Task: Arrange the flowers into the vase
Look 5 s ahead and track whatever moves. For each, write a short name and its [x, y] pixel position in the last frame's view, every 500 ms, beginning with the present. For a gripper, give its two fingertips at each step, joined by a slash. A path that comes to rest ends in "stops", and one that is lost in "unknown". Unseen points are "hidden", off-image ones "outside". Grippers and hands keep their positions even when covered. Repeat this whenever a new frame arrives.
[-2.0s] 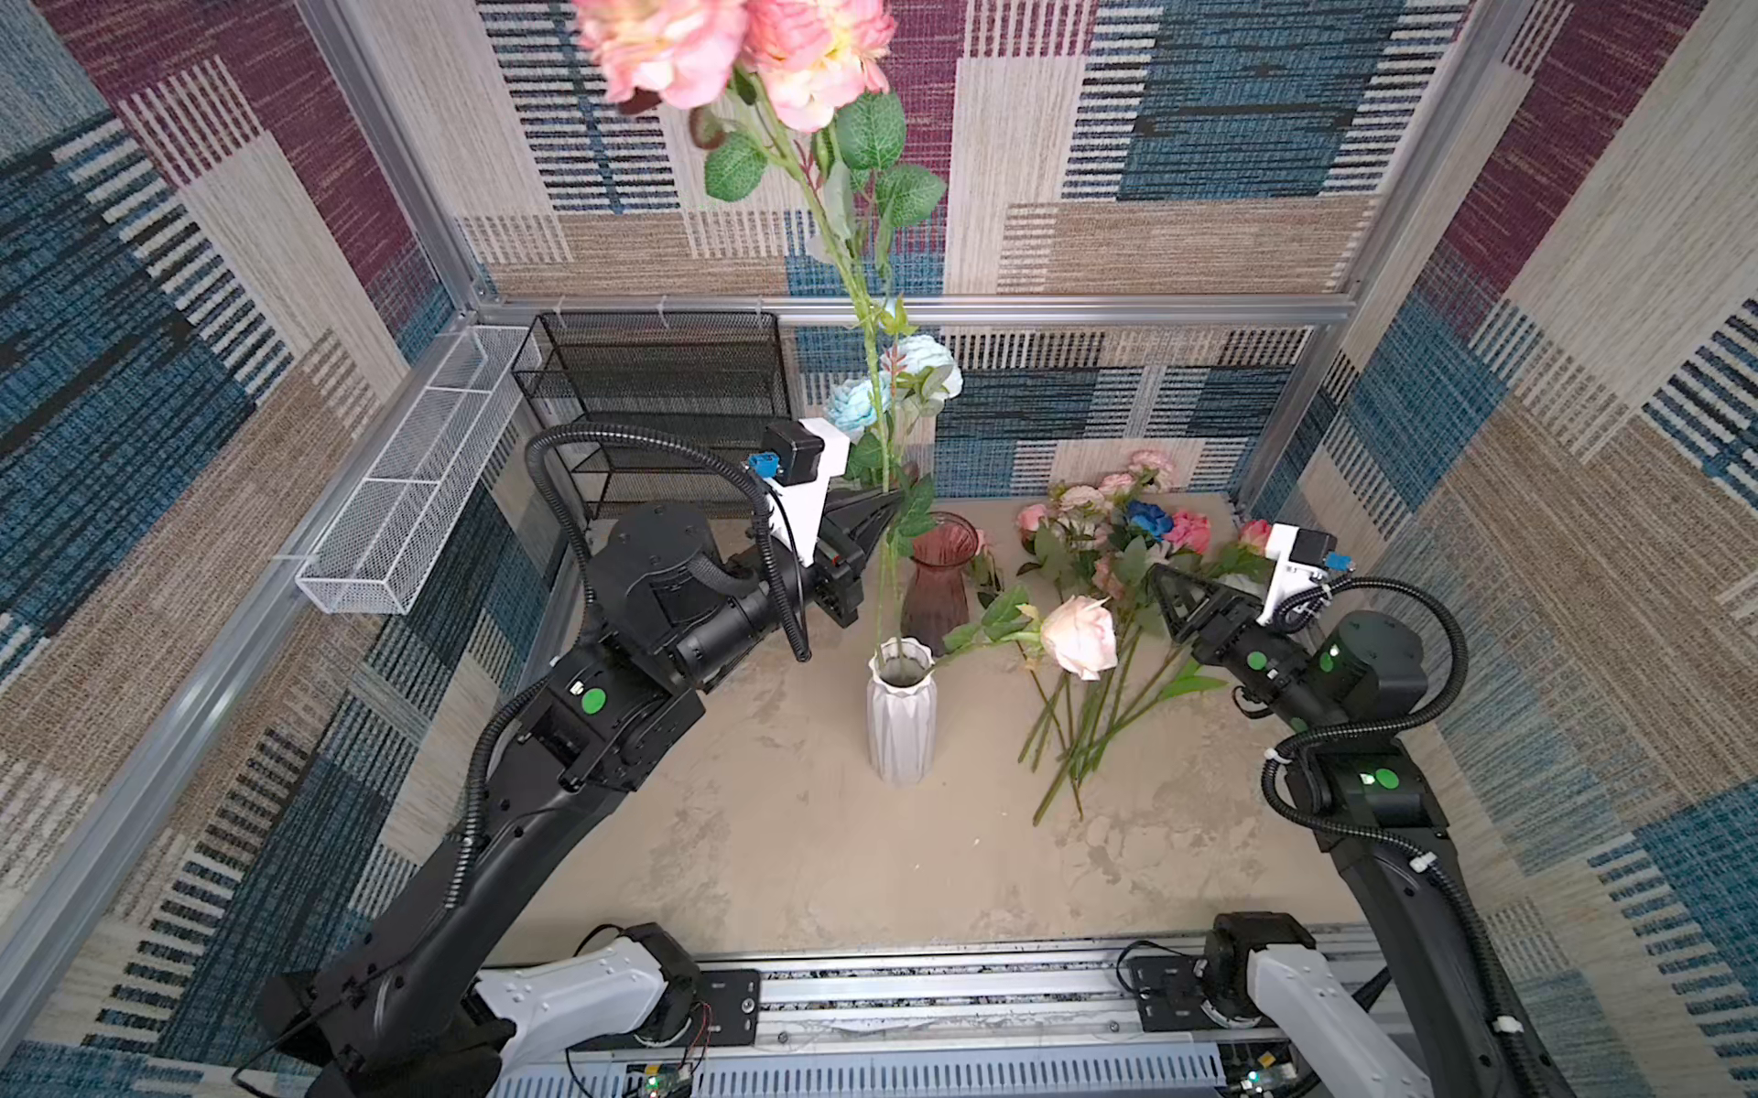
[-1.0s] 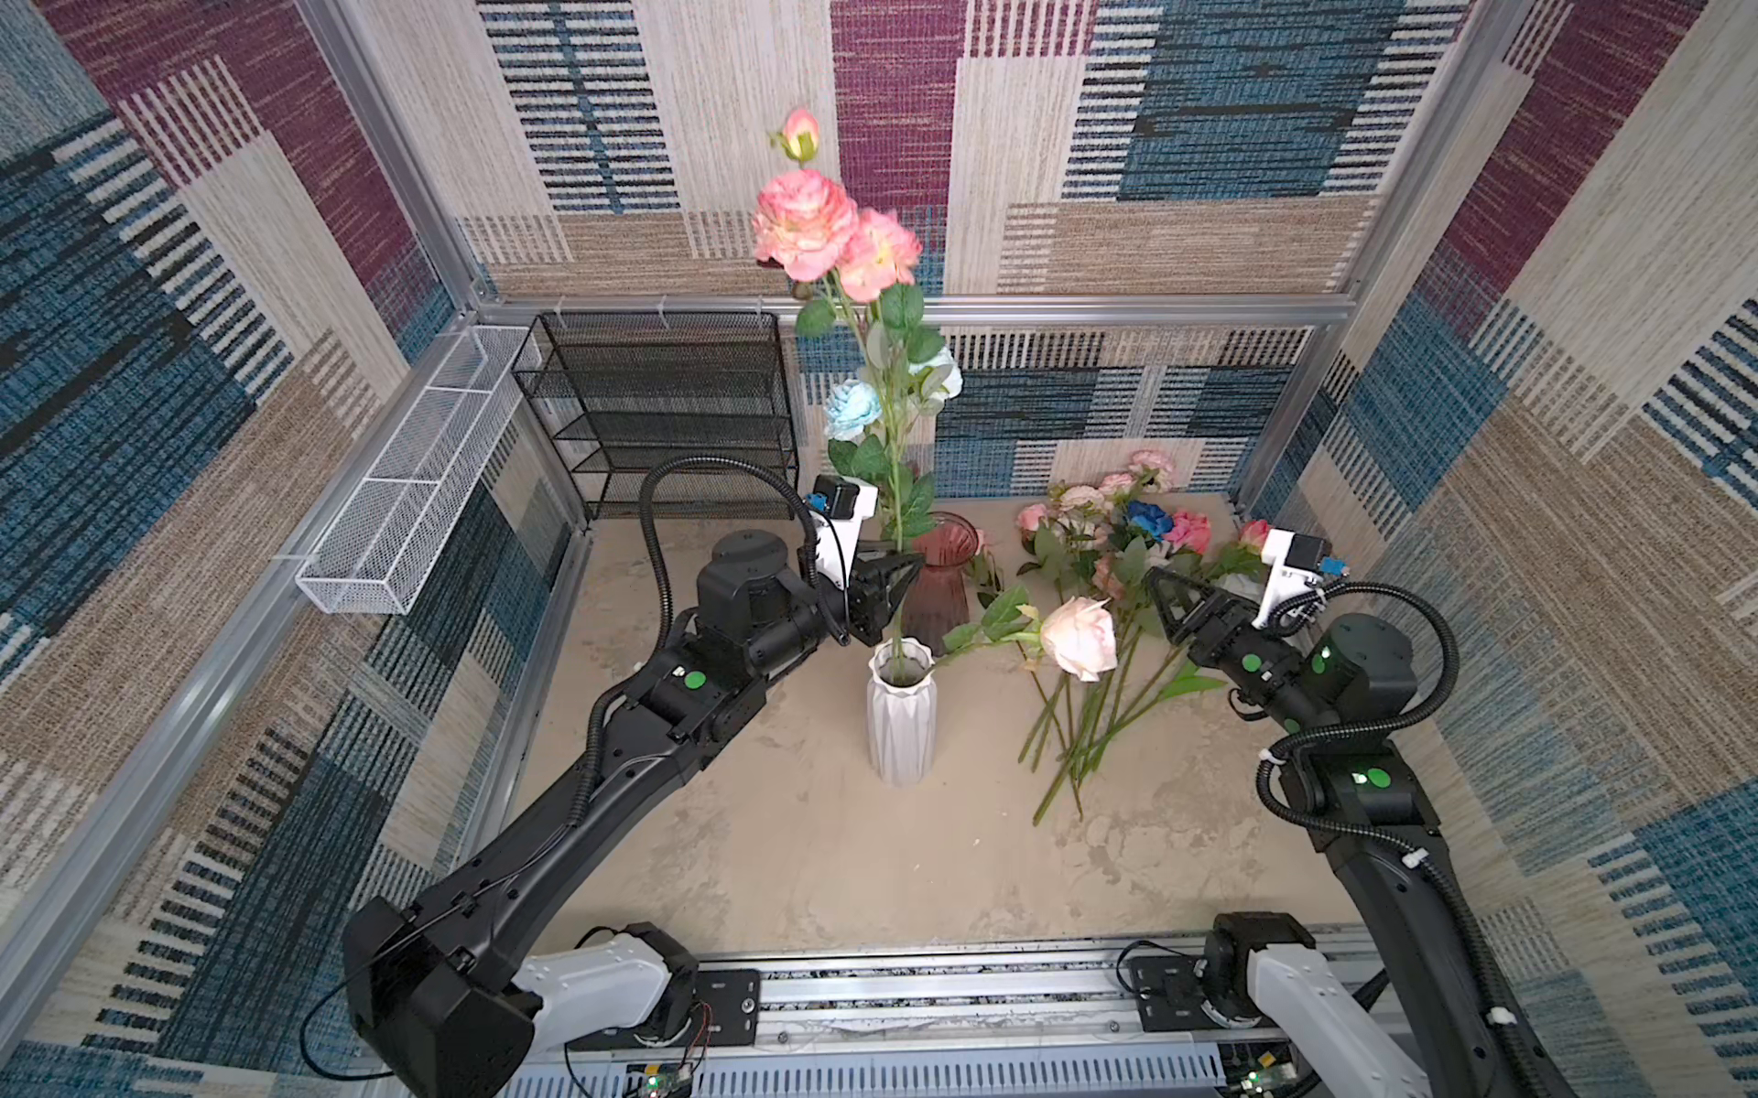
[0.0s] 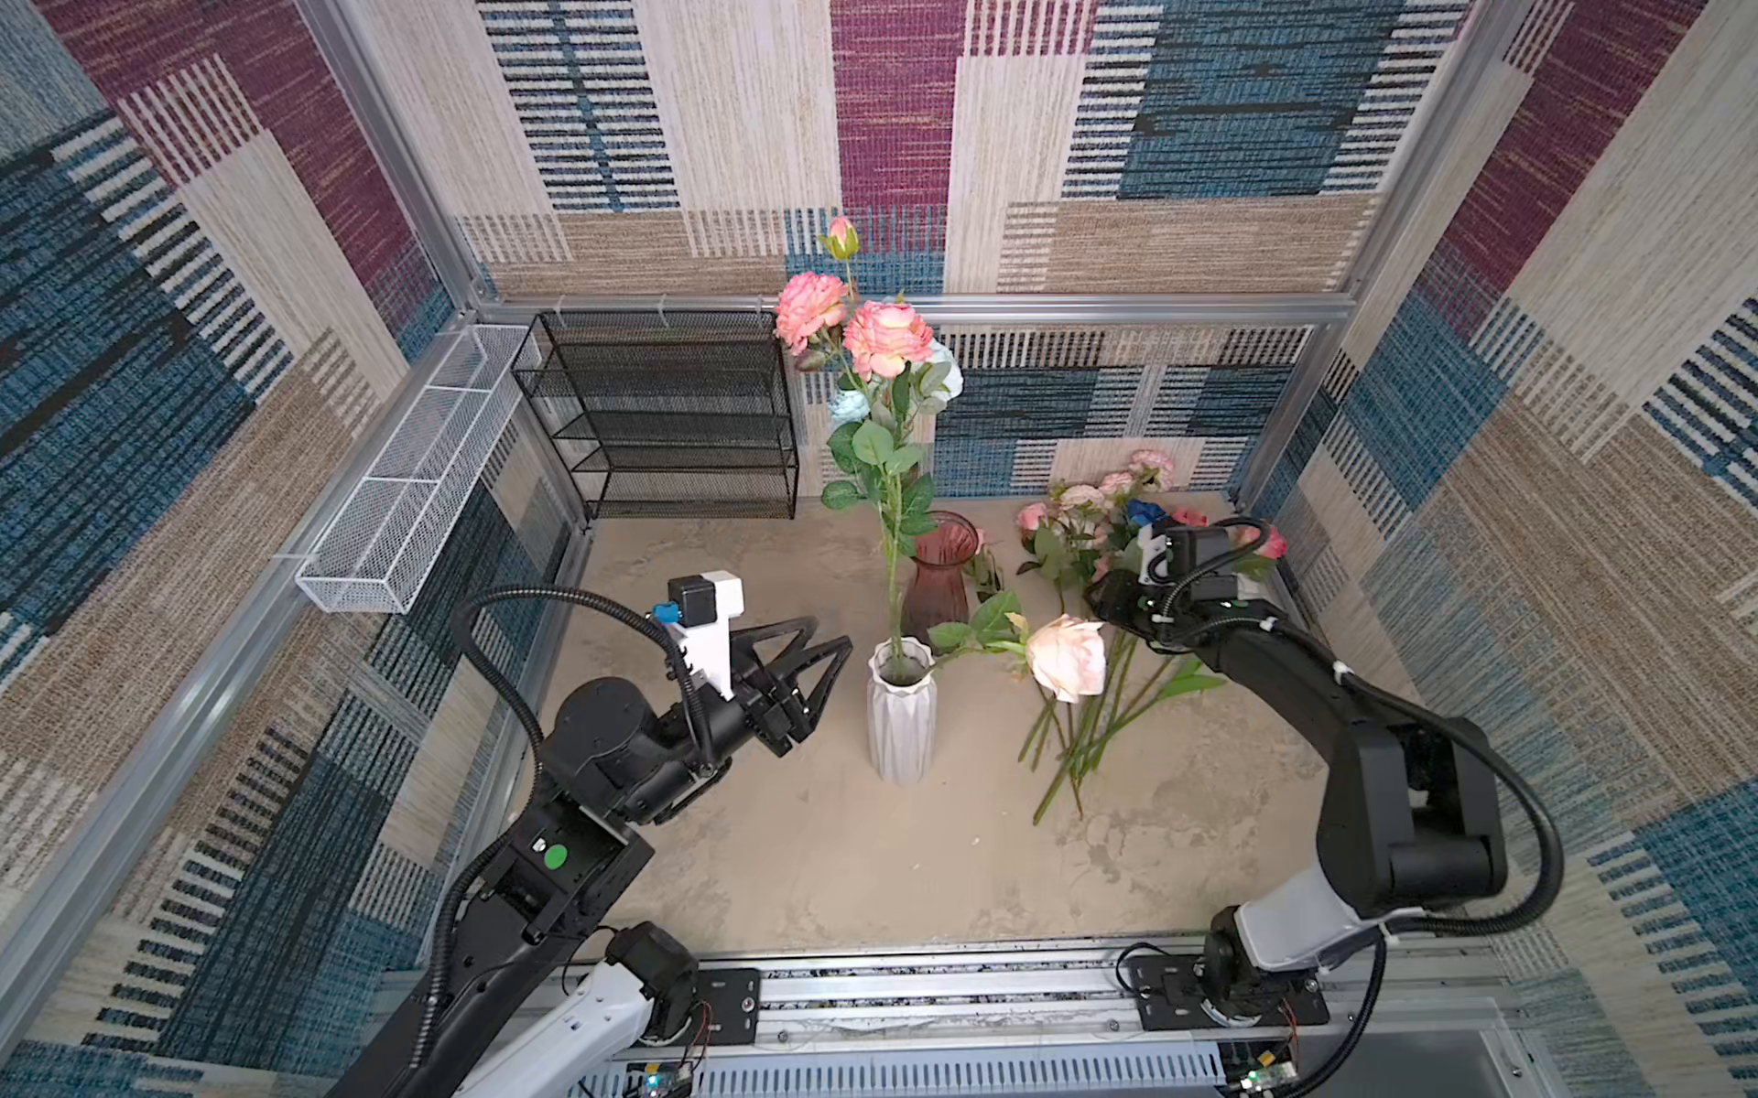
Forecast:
pink rose: [1044, 609] [1038, 612] [1020, 598] [1057, 486] [1166, 378] [1214, 309] [1219, 290] [1215, 280] [1185, 266] [1028, 143] [781, 139]
robot's left gripper: [816, 623]/[849, 643] [807, 672]/[839, 689] [802, 688]/[833, 704] [796, 688]/[828, 704] [826, 647]/[858, 666] [979, 478]/[1005, 506] [1119, 510]/[1142, 541] [1149, 531]/[1169, 558] [1170, 514]/[1172, 516] [1125, 398]/[1127, 400] [938, 390]/[941, 393]
robot's right gripper: [1085, 593]/[1110, 604] [1001, 619]/[1026, 620] [1005, 614]/[1007, 614] [1047, 519]/[1049, 519] [1144, 485]/[1147, 486] [1157, 433]/[1159, 432] [1163, 428]/[1166, 427] [1154, 426]/[1156, 425] [1145, 450]/[1168, 434] [1242, 480]/[1287, 455] [1231, 487]/[1274, 464]

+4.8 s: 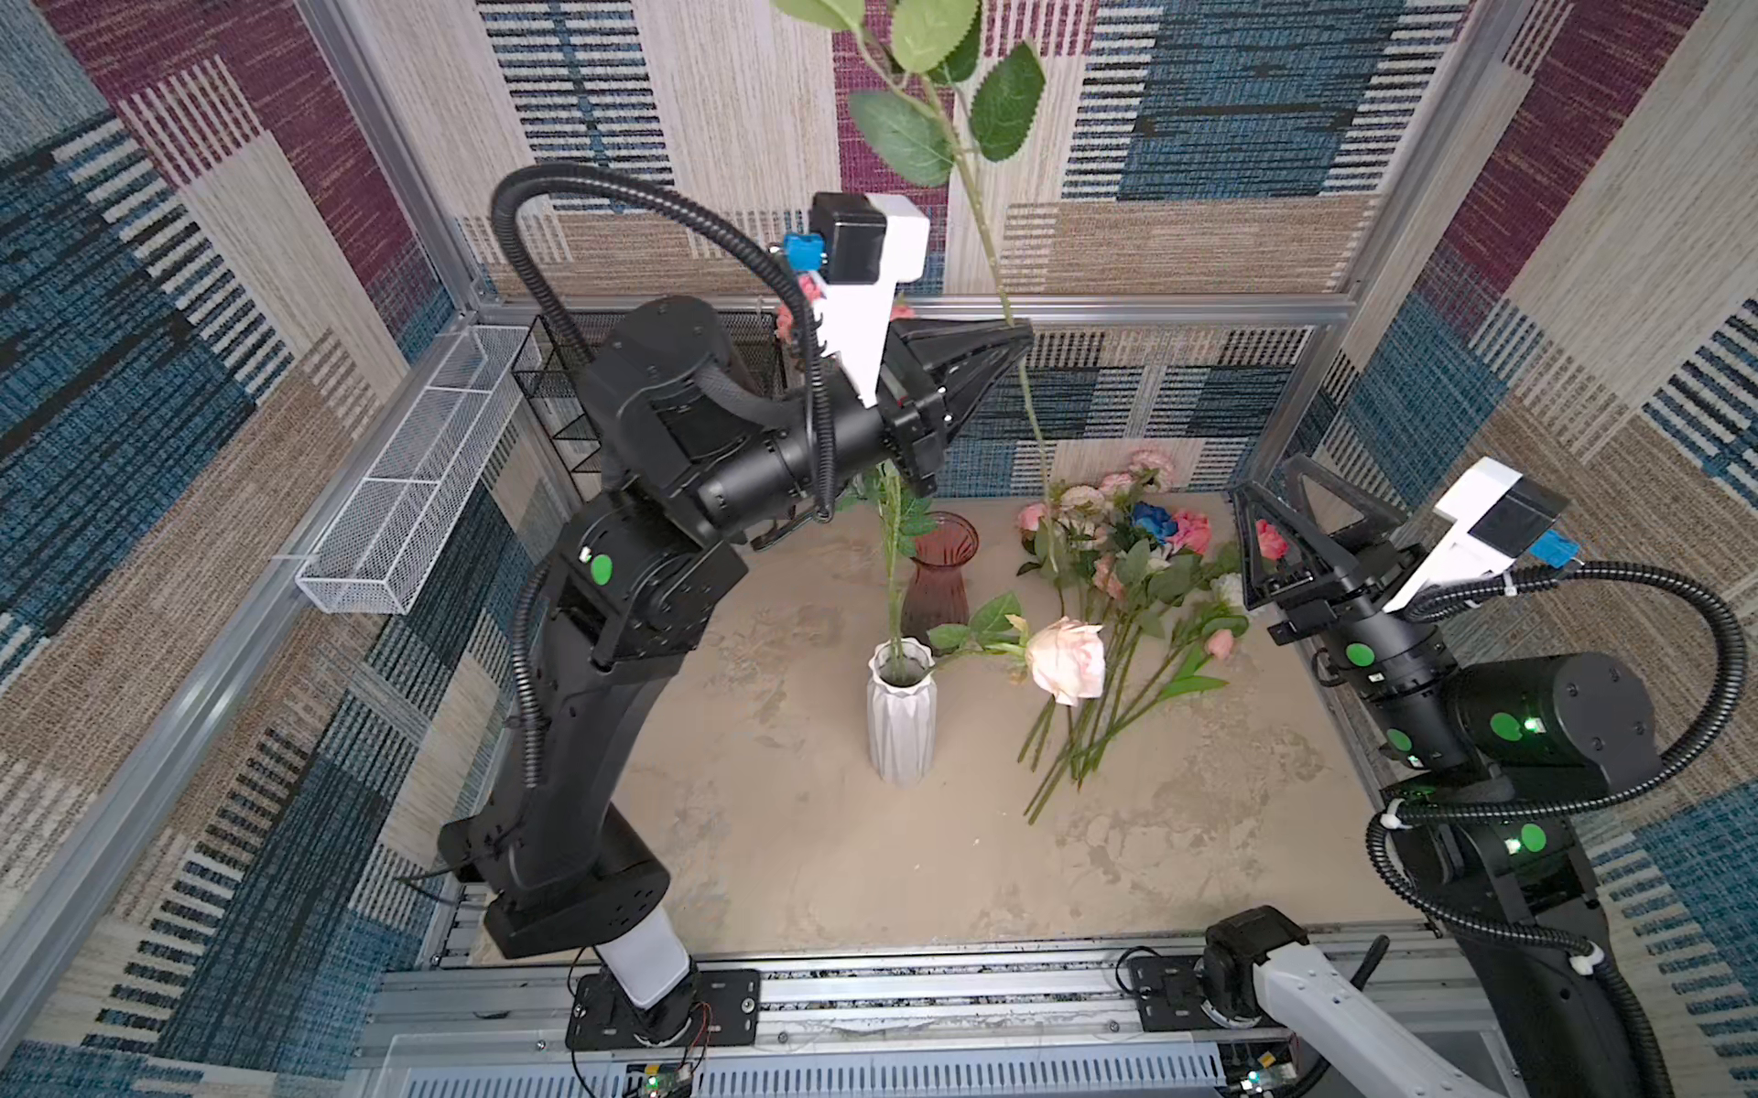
pink rose: [934, 69] [687, 273] [775, 364] [854, 406] [854, 544] stops
cream rose: [1016, 645] [1016, 645] [1016, 645] [1016, 645] [1016, 645] [1016, 645] [1019, 642] [1014, 630] [988, 576] [966, 537] [957, 527]
robot's left gripper: [1028, 335]/[1030, 338] [830, 499]/[833, 502] [876, 477]/[879, 479] [896, 539]/[899, 541] [877, 601]/[908, 615] [853, 593]/[893, 608] [835, 621]/[876, 637] [826, 648]/[865, 660] [824, 672]/[861, 683] [837, 690]/[869, 700] [838, 688]/[871, 697]
robot's right gripper: [1239, 483]/[1283, 459] [1213, 495]/[1256, 474] [1209, 492]/[1250, 473] [1197, 492]/[1238, 474] [1148, 513]/[1186, 502] [1125, 534]/[1164, 530] [1057, 668]/[1078, 664] [980, 708]/[995, 680] [953, 593]/[972, 581] [928, 554]/[965, 550] [949, 595]/[987, 579]

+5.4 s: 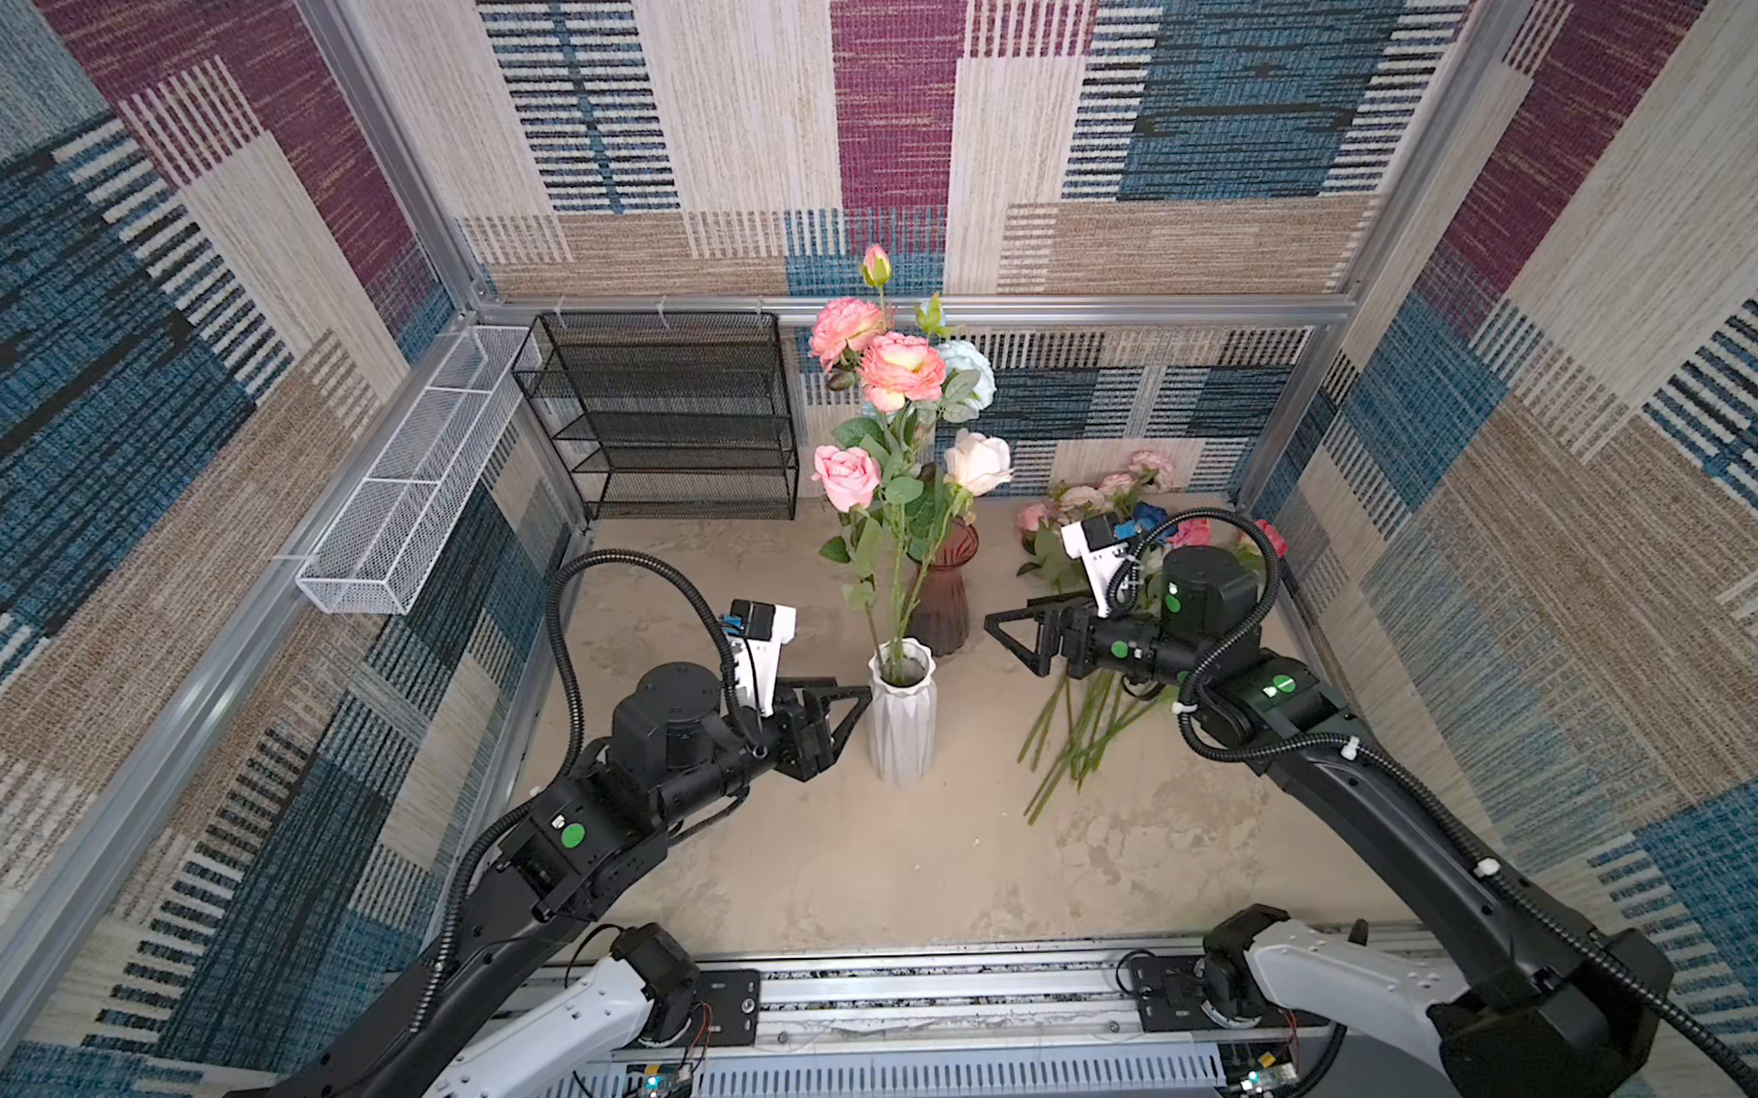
pink rose: [1055, 576] [1055, 576] [1055, 576] [1053, 563] [1083, 502] [1082, 429] [1029, 373] [974, 380] [914, 516] [896, 560] [896, 560]
robot's left gripper: [835, 684]/[869, 693] [797, 686]/[835, 697] [775, 702]/[813, 712] [762, 710]/[800, 720] [759, 711]/[798, 720] [759, 710]/[798, 718] [763, 707]/[802, 712] [763, 708]/[800, 712] [772, 710]/[809, 714] stops
robot's right gripper: [988, 621]/[1027, 606] [1050, 656]/[1082, 661] [1051, 599]/[1073, 606] [1054, 609]/[1057, 609] [1071, 549]/[1073, 549] [1145, 513]/[1147, 512] [1003, 504]/[1004, 502] [962, 459]/[963, 457] [932, 546]/[948, 526] [985, 634]/[1015, 611] [1053, 604]/[1082, 613]

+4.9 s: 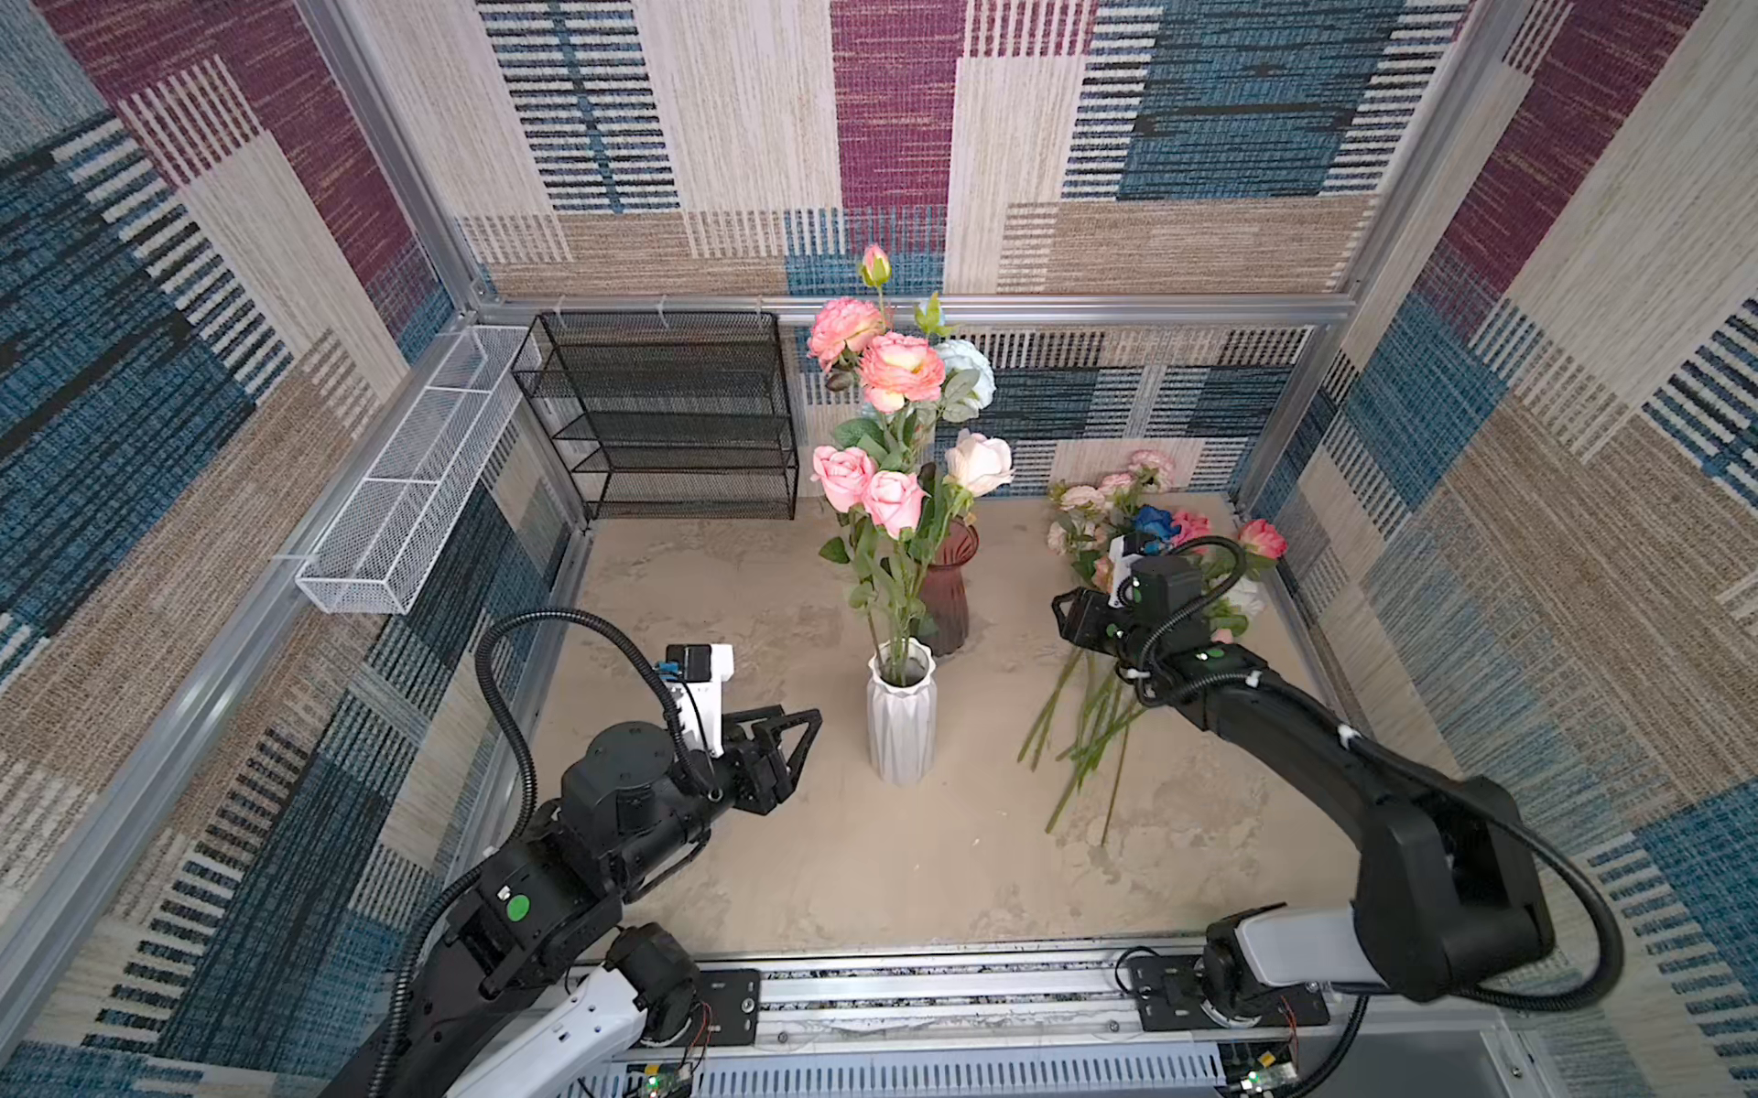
pale peach peony stem: [1093, 554] [1093, 554] [1099, 554] [1099, 554] [1099, 554] [1097, 548] [1090, 513] [1118, 470] [1190, 397] [1166, 354] [1058, 409]
robot's right gripper: [1054, 602]/[1084, 611] [1060, 592]/[1085, 599] [1066, 592]/[1083, 596] [1074, 556]/[1093, 560] [1080, 581]/[1097, 584] [1085, 592]/[1087, 593] [1074, 556]/[1076, 557] [1099, 537]/[1101, 537] [1106, 496]/[1108, 495] [1079, 413]/[1081, 412] [986, 449]/[988, 448]

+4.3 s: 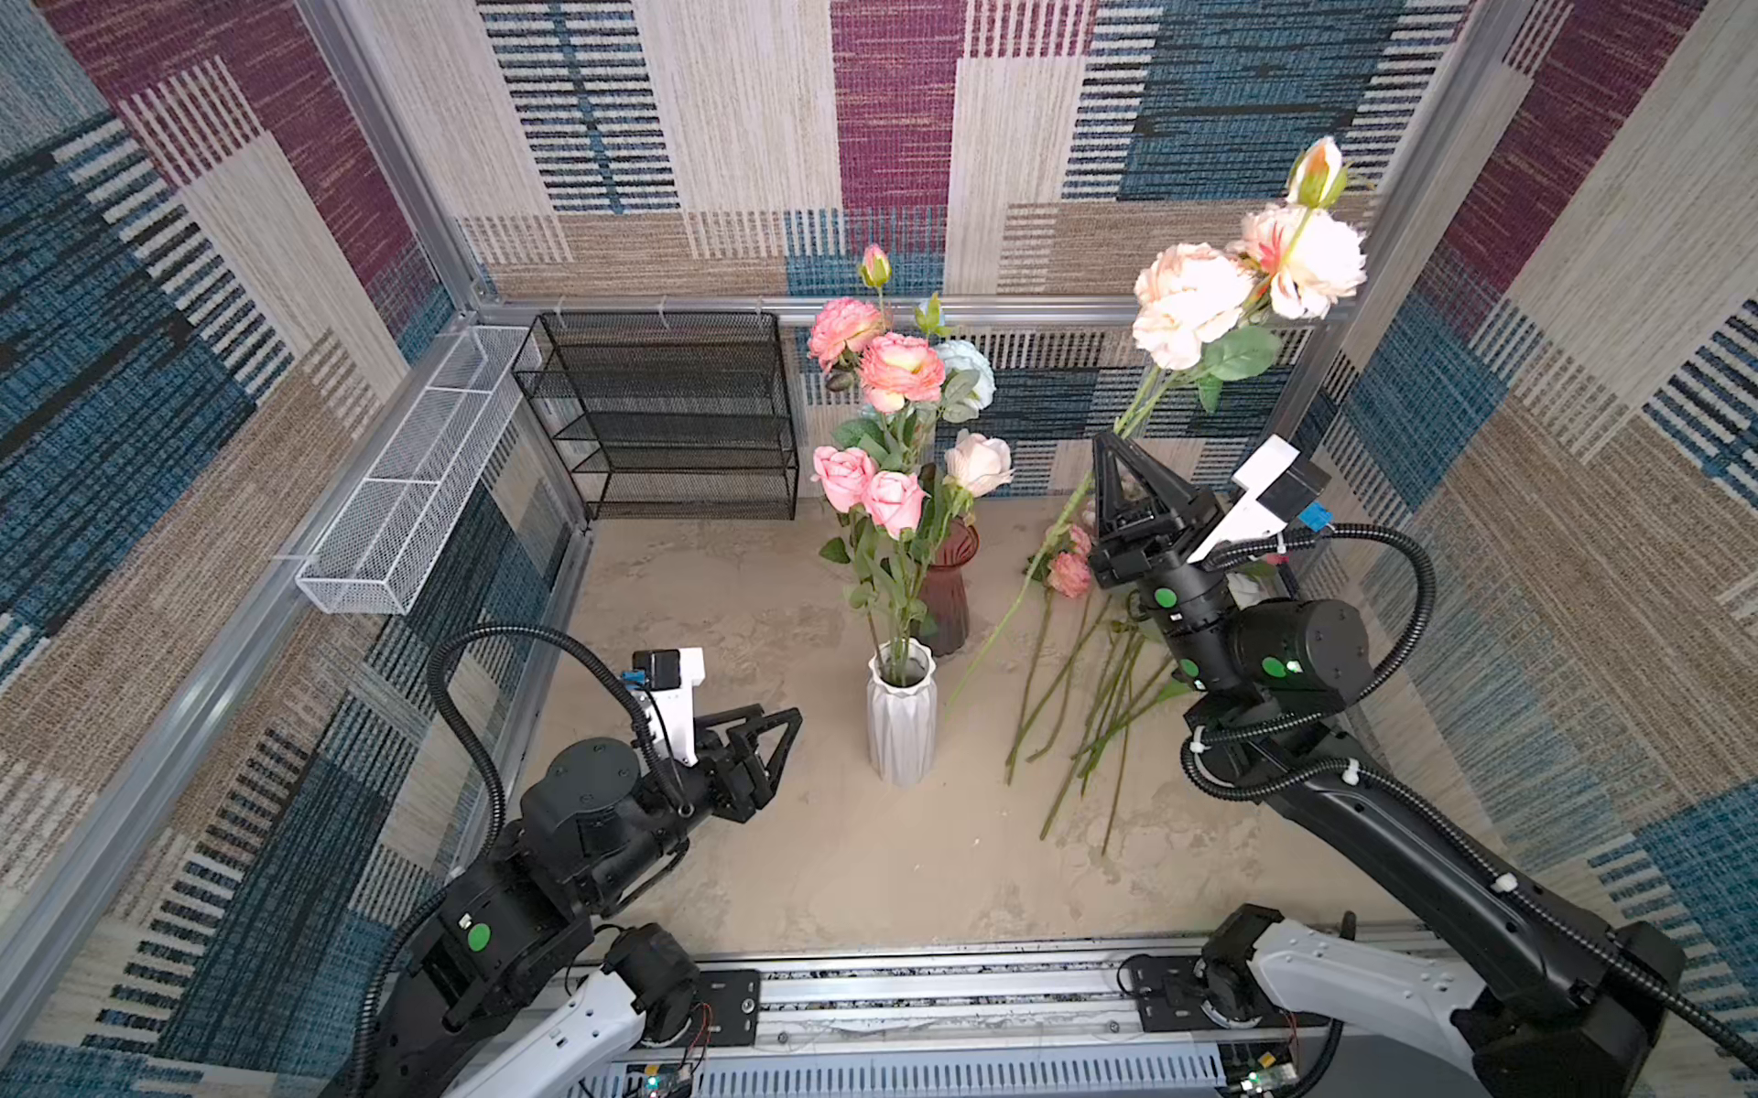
coral peony stem with bud: [882, 431] [882, 431] [882, 431] [855, 442] [838, 449] [838, 447] [838, 447] [838, 447] [839, 444] [852, 428] [848, 430]
pale peach peony stem: [1209, 332] [1101, 387] [993, 442] [947, 513] [945, 543] [945, 541] [945, 541] [945, 541] [940, 536] [945, 513] [937, 519]
light blue flower stem: [928, 442] [928, 442] [928, 442] [895, 447] [872, 450] [871, 450] [871, 450] [871, 450] [871, 448] [882, 436] [880, 434]
robot's left gripper: [762, 710]/[799, 715] [763, 711]/[801, 716] [775, 711]/[814, 715] [784, 709]/[824, 714] [795, 705]/[836, 710] [817, 709]/[859, 714] [801, 684]/[833, 679] [821, 661]/[853, 651] [858, 667]/[880, 659] [863, 665]/[884, 657] [815, 656]/[836, 645]
robot's right gripper: [1101, 434]/[1103, 433] [1026, 416]/[1028, 415] [942, 516]/[944, 514] [922, 606]/[928, 601] [947, 656]/[970, 632] [975, 684]/[1005, 665] [936, 736]/[976, 694] [899, 713]/[938, 660] [877, 705]/[914, 654] [869, 682]/[899, 642] [862, 675]/[894, 636]

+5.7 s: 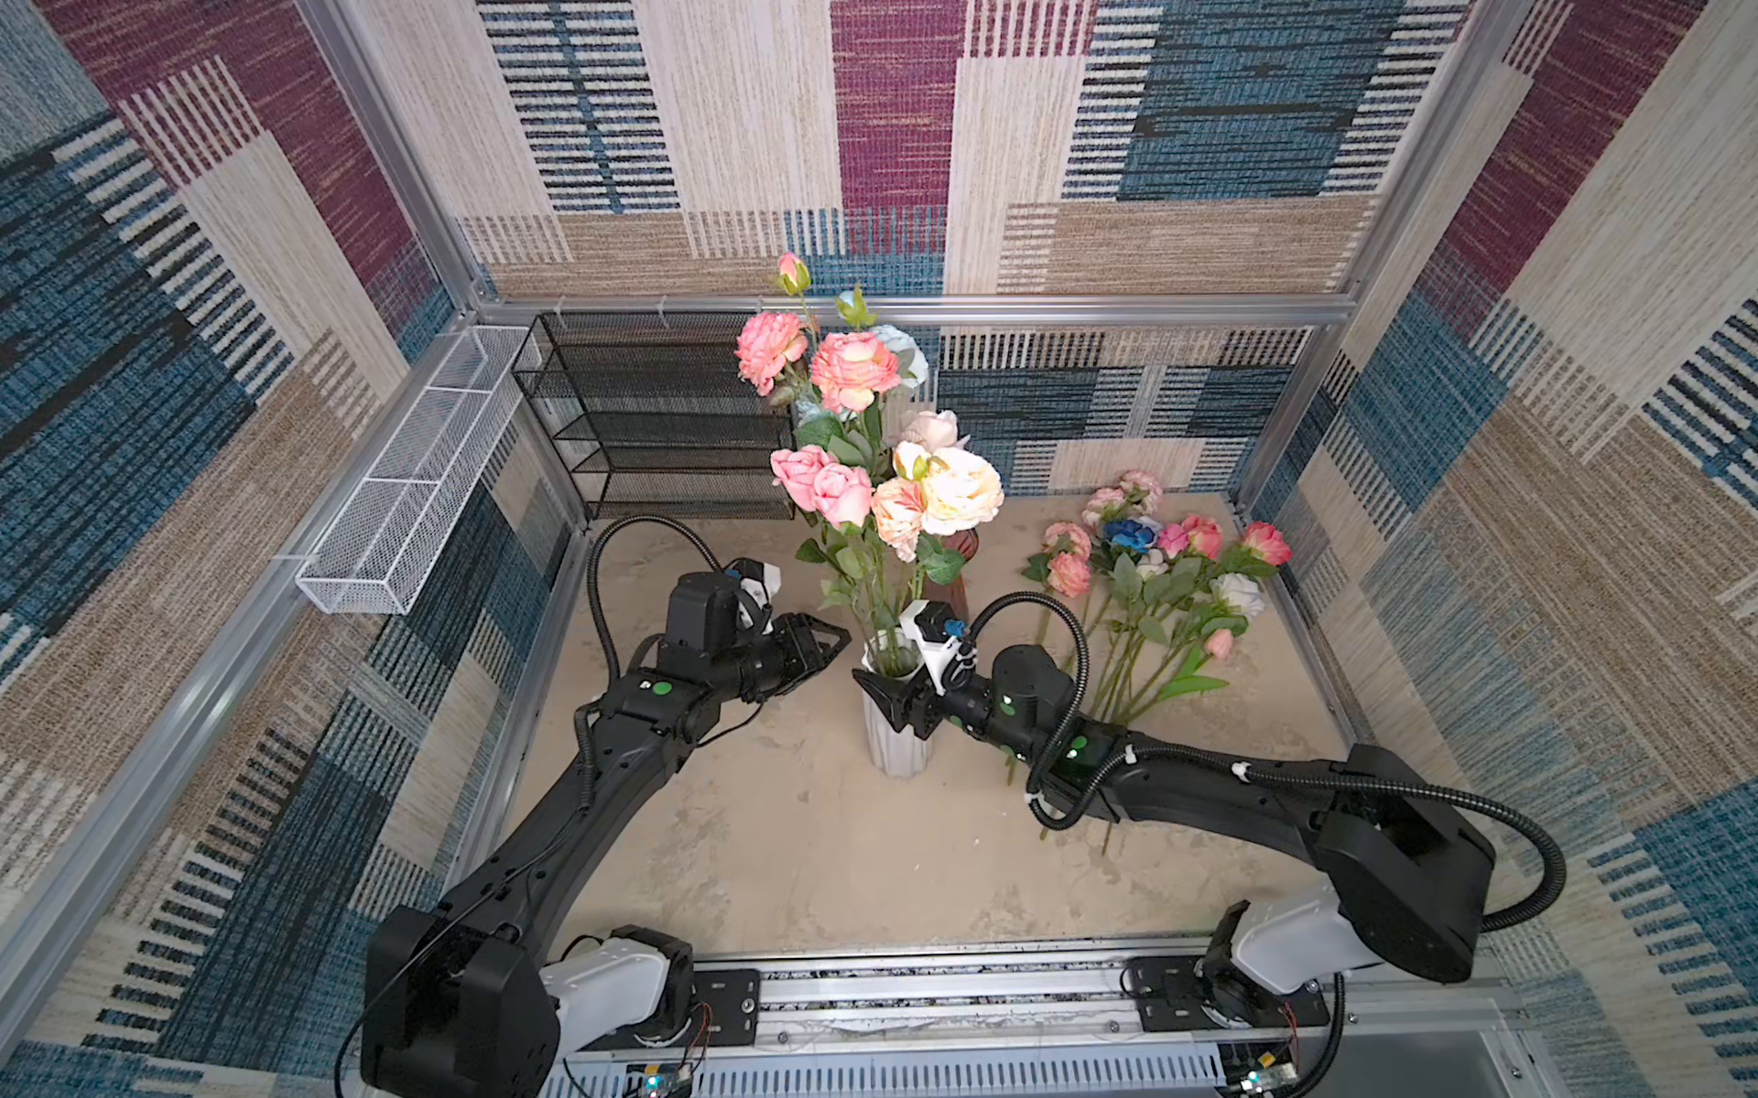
coral peony stem with bud: [832, 425] [799, 384] [754, 323] [738, 318] [731, 327] [724, 336] [779, 344] stops
pink rose: [830, 538] [794, 494] [746, 428] [731, 418] [725, 423] [718, 427] [740, 420] stops
cream rose: [915, 500] [887, 464] [837, 404] [817, 396] [804, 401] [791, 405] [835, 428] stops
pink rose: [860, 552] [821, 511] [771, 442] [755, 431] stops
pale peach peony stem: [926, 527] [887, 491] [830, 423] [803, 415] [784, 422] [765, 430] [766, 452] [774, 460] [815, 450] [825, 436] [827, 434]
light blue flower stem: [871, 428] [840, 387] [792, 325] [776, 322] [768, 334] [760, 346] [822, 366] stops
white ribbed vase: [896, 703] [854, 664] [809, 596] [795, 586] [789, 590] stops
red glass vase: [937, 582] [937, 582] [937, 582] [937, 582] [937, 582] [937, 582] [937, 582] [937, 582] [935, 587] [930, 615] [935, 673]
robot's left gripper: [830, 648]/[848, 636] [760, 619]/[778, 601] [712, 628]/[730, 609] [712, 638]/[729, 618] [711, 639]/[728, 619] [711, 638]/[729, 616] [711, 643]/[732, 616] [732, 665]/[753, 642] [737, 685]/[759, 665] [754, 689]/[775, 670] [789, 699]/[811, 683]
robot's right gripper: [855, 671]/[891, 631] [813, 630]/[851, 592] [759, 549]/[797, 516] [742, 540]/[777, 513] [732, 541]/[781, 504] [738, 560]/[786, 521] [799, 616]/[851, 571] [940, 512]/[989, 510] [947, 524]/[963, 525] [958, 576]/[963, 576] [963, 646]/[968, 646]

